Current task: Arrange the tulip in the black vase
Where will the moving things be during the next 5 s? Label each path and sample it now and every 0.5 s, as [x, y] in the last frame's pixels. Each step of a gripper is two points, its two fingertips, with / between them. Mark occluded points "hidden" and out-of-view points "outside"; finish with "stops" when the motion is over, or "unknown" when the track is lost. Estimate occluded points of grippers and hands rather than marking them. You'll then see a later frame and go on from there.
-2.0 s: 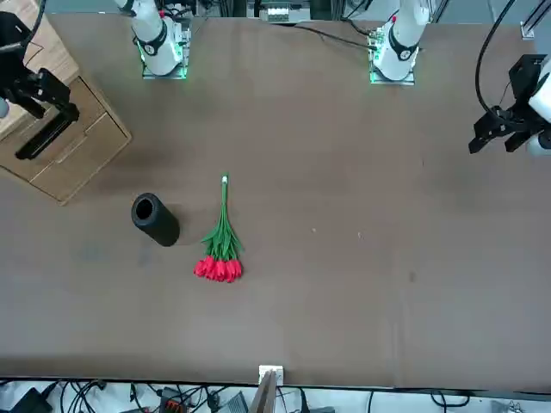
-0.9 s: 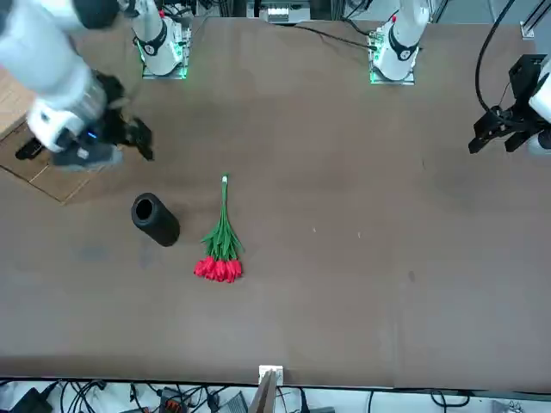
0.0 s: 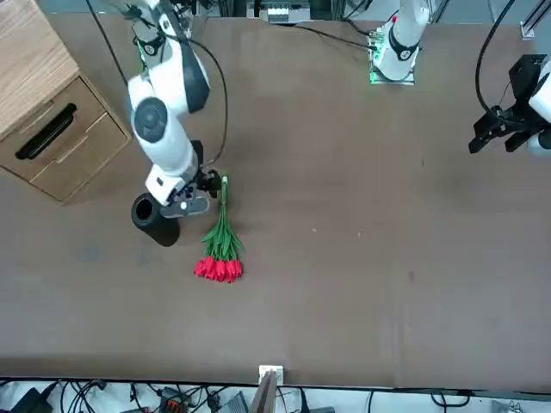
red tulip bouquet: [220, 244] [220, 244] [220, 244] [220, 244] [220, 244] [220, 244] [220, 244] [219, 247] [210, 248] [191, 246] [171, 244]
left gripper: [219, 193]/[195, 193] [224, 199]/[202, 199] [230, 206]/[210, 206] [234, 211]/[216, 211] [231, 210]/[218, 210] [229, 210]/[221, 210] [227, 209]/[222, 209] [228, 209]/[222, 209] [220, 208]/[214, 207] [204, 204]/[198, 202] [189, 200]/[182, 197]

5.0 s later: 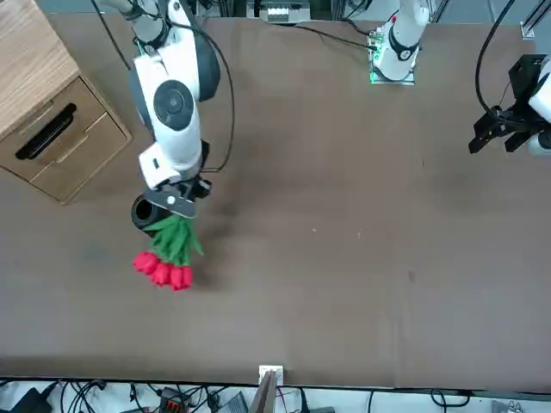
red tulip bouquet: [171, 244] [129, 239] [89, 231] [56, 209] [40, 183] [43, 172] [59, 172] [75, 176] [82, 180] [90, 184] [97, 189]
left gripper: [189, 200]/[182, 197] [159, 197]/[152, 192] [136, 197]/[130, 190] [115, 193]/[112, 185] [99, 190]/[99, 180] [93, 193]/[96, 184] [103, 196]/[107, 188] [113, 199]/[116, 191] [116, 202]/[120, 194] [120, 205]/[123, 197] [126, 208]/[129, 200]

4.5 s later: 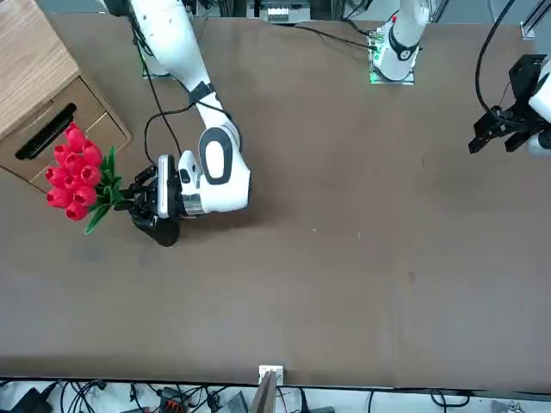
red tulip bouquet: [90, 184] [97, 189] [104, 194] [109, 198] [112, 202] [115, 206] [119, 203] [123, 201] stops
left gripper: [120, 205]/[123, 197] [126, 208]/[129, 200] [132, 211]/[136, 204] [135, 216]/[140, 204] [135, 223]/[142, 200] [135, 230]/[145, 196] [153, 229]/[151, 191] [170, 229]/[157, 186] [180, 228]/[153, 186] [140, 223]/[107, 196] [95, 216]/[62, 195]

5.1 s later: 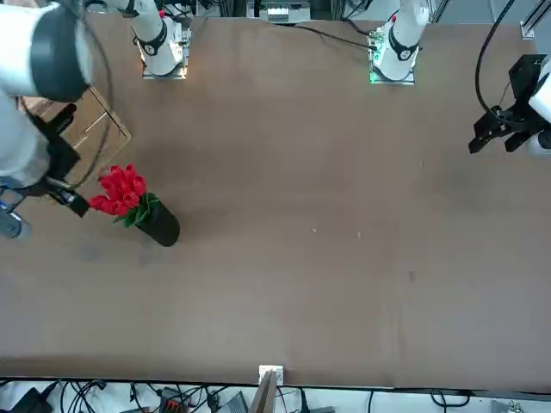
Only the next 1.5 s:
left gripper: [84, 213]/[52, 194] [57, 197]/[24, 184] [44, 173]/[10, 165] [43, 139]/[10, 136]

